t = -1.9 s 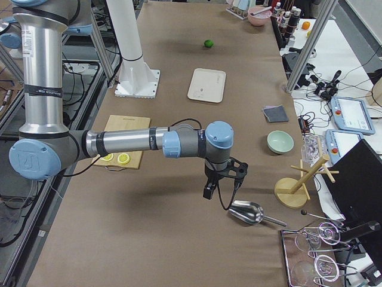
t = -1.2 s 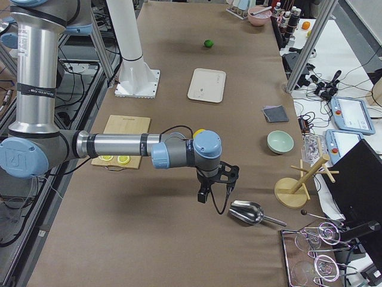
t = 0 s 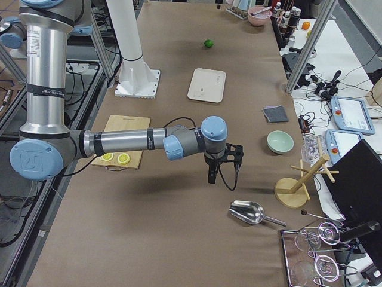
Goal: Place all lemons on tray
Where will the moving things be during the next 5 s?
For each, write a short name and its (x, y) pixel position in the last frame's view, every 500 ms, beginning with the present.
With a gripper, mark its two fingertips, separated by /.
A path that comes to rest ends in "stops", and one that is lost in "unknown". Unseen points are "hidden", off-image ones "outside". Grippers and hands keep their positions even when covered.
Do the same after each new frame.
yellow lemon: hidden hidden (200, 136) (200, 136) (200, 136) (200, 136) (200, 136) (200, 136) (200, 135) (207, 124) (214, 114)
green lime: (208, 44) (208, 44) (208, 44) (208, 44) (208, 44) (208, 44) (208, 42) (210, 37) (217, 24) (217, 34) (218, 43)
robot's left gripper: (216, 4)/(217, 10) (214, 15)/(215, 20) (212, 24)/(212, 30) (211, 32)/(210, 38) (209, 38)/(209, 44) (208, 40)/(208, 45) (208, 41)/(208, 44) (210, 34)/(210, 37) (217, 22)/(217, 25) (220, 24)/(221, 27) (217, 42)/(218, 46)
robot's right gripper: (216, 161)/(213, 180) (217, 139)/(216, 155) (210, 125)/(212, 140) (203, 123)/(207, 136) (199, 125)/(203, 138) (198, 127)/(201, 140) (195, 131)/(199, 144) (196, 131)/(200, 143) (198, 131)/(201, 141) (204, 127)/(207, 137) (215, 109)/(217, 118)

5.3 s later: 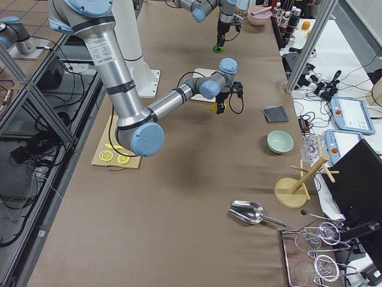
yellow lemon: (218, 108) (216, 100) (214, 92) (212, 89) (212, 92) (215, 93) hidden hidden hidden (215, 93) (215, 93)
green lime: (218, 49) hidden hidden hidden hidden hidden hidden (211, 74) stops
robot's left gripper: (216, 55)/(217, 59) (213, 66)/(213, 70) (210, 70)/(211, 74) (213, 64)/(214, 71) (222, 45)/(223, 51) (221, 26)/(221, 32) (217, 13)/(216, 19) (211, 3)/(210, 8) outside/(208, 1) stops
robot's right gripper: (220, 98)/(221, 107) (220, 90)/(220, 99) (214, 85)/(213, 93) (213, 83)/(211, 91) (213, 79)/(211, 91) (225, 79)/(223, 92) (245, 94)/(244, 108) (240, 132)/(244, 148) (217, 166)/(218, 185) (210, 172)/(209, 192) (207, 179)/(205, 200)

